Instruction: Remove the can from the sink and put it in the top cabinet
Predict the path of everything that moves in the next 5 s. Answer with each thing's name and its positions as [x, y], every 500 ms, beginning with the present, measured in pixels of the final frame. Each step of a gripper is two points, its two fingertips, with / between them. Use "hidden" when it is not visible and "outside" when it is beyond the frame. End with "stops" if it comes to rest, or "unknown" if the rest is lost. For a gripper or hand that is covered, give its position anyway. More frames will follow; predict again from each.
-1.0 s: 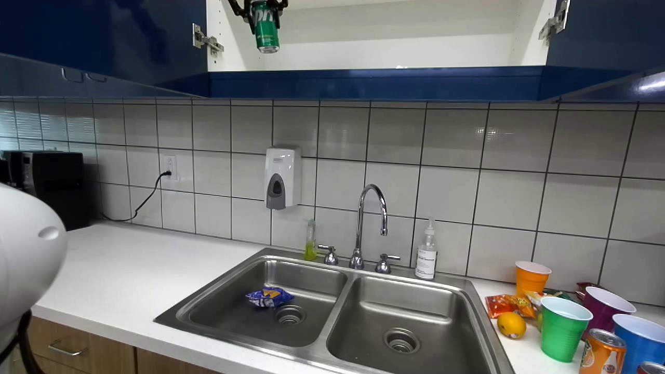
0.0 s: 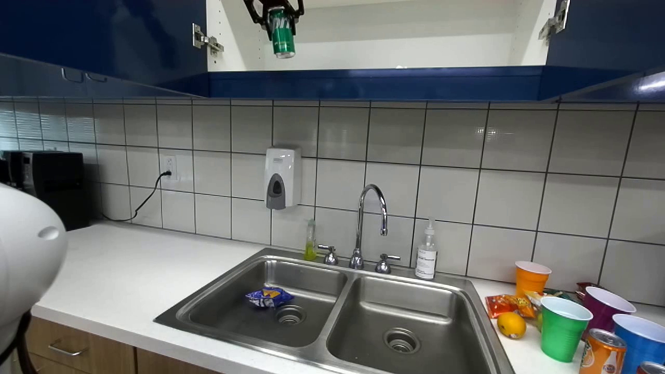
green soda can: [282, 33] [289, 38] [292, 45] [293, 49] [294, 52] stops
gripper: [295, 35]/[274, 40] [302, 40]/[281, 44] [305, 47]/[284, 50] [306, 52]/[286, 54] [306, 55]/[286, 57] [311, 55]/[286, 58] [312, 54]/[283, 57] [312, 55]/[283, 58] [309, 52]/[280, 55] [308, 48]/[277, 51] [306, 42]/[275, 45]

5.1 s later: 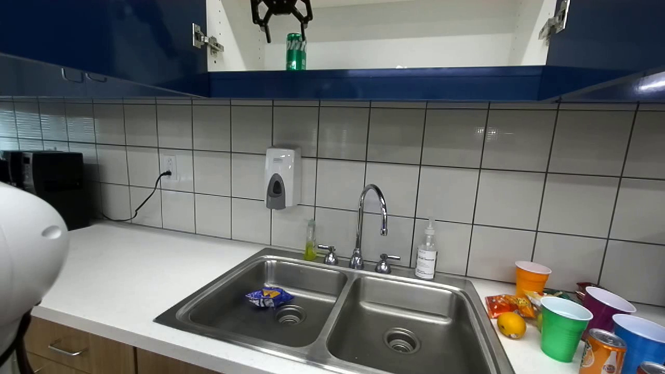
gripper: [303, 40]/[272, 43] [291, 38]/[258, 40] [280, 42]/[246, 43] [264, 52]/[228, 53] [253, 68]/[216, 67] [245, 81]/[207, 80] [239, 101]/[201, 99] [233, 119]/[195, 116] [234, 138]/[196, 134] [235, 160]/[198, 157] [235, 170]/[199, 166]

